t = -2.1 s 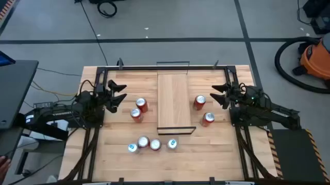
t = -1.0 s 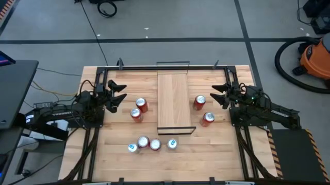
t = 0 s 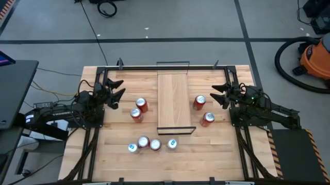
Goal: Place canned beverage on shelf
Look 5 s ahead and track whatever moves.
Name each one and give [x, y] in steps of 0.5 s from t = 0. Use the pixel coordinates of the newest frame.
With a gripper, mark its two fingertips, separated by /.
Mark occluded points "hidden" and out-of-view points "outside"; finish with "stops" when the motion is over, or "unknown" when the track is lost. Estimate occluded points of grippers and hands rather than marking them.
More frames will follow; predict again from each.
robot's left gripper: [124, 81]/[126, 89] [124, 79]/[126, 85] [123, 78]/[122, 82] [118, 74]/[116, 74] [124, 74]/[125, 76] [132, 82]/[135, 85] [141, 89]/[146, 96] [144, 94]/[149, 103] [143, 94]/[147, 105] [141, 98]/[144, 108] [140, 98]/[144, 106]
robot's right gripper: [210, 94]/[212, 86] [210, 94]/[212, 86] [215, 84]/[216, 78] [215, 84]/[215, 78] [203, 78]/[207, 74] [196, 82]/[202, 76] [196, 88]/[202, 80] [196, 92]/[200, 82] stops

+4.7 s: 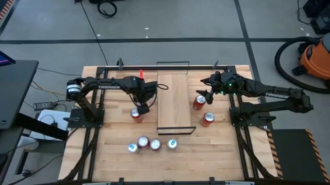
red soda can: [142, 105] [144, 104] [153, 92] [161, 81] [164, 76] [162, 79] [162, 89] [162, 106] [163, 112] [164, 117] [164, 120]
robot's left gripper: [141, 98]/[144, 108] [141, 96]/[147, 103] [153, 85]/[160, 91] [156, 74]/[163, 80] [160, 70]/[167, 76] [159, 71]/[166, 77] [156, 84]/[164, 90] [158, 104]/[167, 111] [160, 114]/[170, 119] [160, 116]/[170, 120] [158, 117]/[169, 121]
robot's right gripper: [196, 91]/[200, 81] [196, 91]/[200, 81] [196, 86]/[201, 77] stops

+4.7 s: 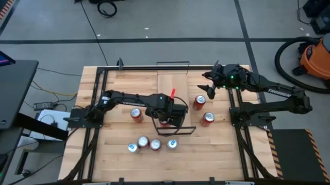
red soda can: [199, 103] [199, 103] [199, 103] [199, 103] [199, 103] [199, 103] [199, 103] [199, 103] [199, 103] [197, 106] [193, 111]
robot's left gripper: [160, 117]/[170, 121] [158, 118]/[169, 122] [160, 120]/[171, 124] [161, 118]/[173, 123] [165, 109]/[176, 115] [163, 98]/[172, 107] [157, 81]/[164, 94] [162, 84]/[165, 96] [158, 85]/[160, 95] [158, 82]/[162, 92] [163, 84]/[169, 91]
robot's right gripper: [197, 86]/[202, 76] [197, 85]/[201, 75] [197, 85]/[201, 75] [197, 85]/[201, 75] [199, 95]/[201, 85] [199, 103]/[201, 92] [195, 103]/[198, 91] [197, 106]/[200, 95] [197, 106]/[200, 97] [198, 105]/[200, 96] [193, 111]/[193, 101]

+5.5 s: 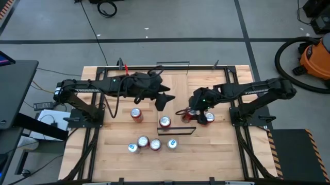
red soda can: [189, 116] [183, 119] [180, 121] stops
robot's left gripper: [170, 89]/[175, 97] [159, 95]/[163, 104] [153, 99]/[157, 107] stops
robot's right gripper: [189, 120]/[188, 109] [182, 125]/[182, 114] [180, 127]/[179, 116] [180, 128]/[179, 117] [180, 128]/[179, 117] [179, 127]/[180, 116] [178, 128]/[180, 116] [177, 127]/[179, 116] [177, 123]/[180, 112] [179, 111]/[183, 100] [179, 116]/[182, 106]

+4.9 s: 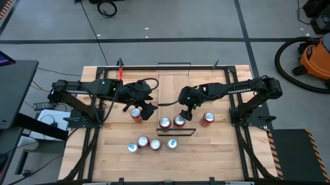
red soda can: [137, 115] [137, 115] [137, 115] hidden hidden [137, 115] [137, 115] hidden hidden [160, 107] [163, 108]
robot's left gripper: [153, 99]/[158, 107] [153, 99]/[157, 108] [142, 109]/[145, 119] [141, 108]/[143, 118] [133, 107]/[137, 116] [136, 106]/[140, 118] [136, 108]/[140, 120] [137, 110]/[140, 119] [146, 104]/[150, 112] [162, 99]/[165, 108] [164, 101]/[166, 110]
robot's right gripper: [179, 115]/[182, 105] [181, 118]/[183, 108] [182, 111]/[185, 99] [189, 103]/[192, 91] [190, 106]/[194, 94] stops

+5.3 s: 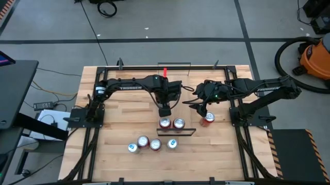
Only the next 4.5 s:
robot's left gripper: [165, 101]/[166, 111] [165, 105]/[166, 115] [165, 105]/[167, 116] [165, 106]/[166, 117] [167, 104]/[169, 115] [167, 97]/[168, 108] [165, 86]/[167, 100] [165, 90]/[167, 104] [150, 85]/[156, 96] [145, 80]/[152, 91]
robot's right gripper: [189, 107]/[193, 94] [189, 106]/[193, 94] [189, 106]/[193, 94] [189, 106]/[193, 94] [190, 106]/[193, 94] [197, 103]/[200, 91] [206, 116]/[207, 104] [206, 118]/[210, 107] [207, 121]/[212, 111] [207, 126]/[212, 116]

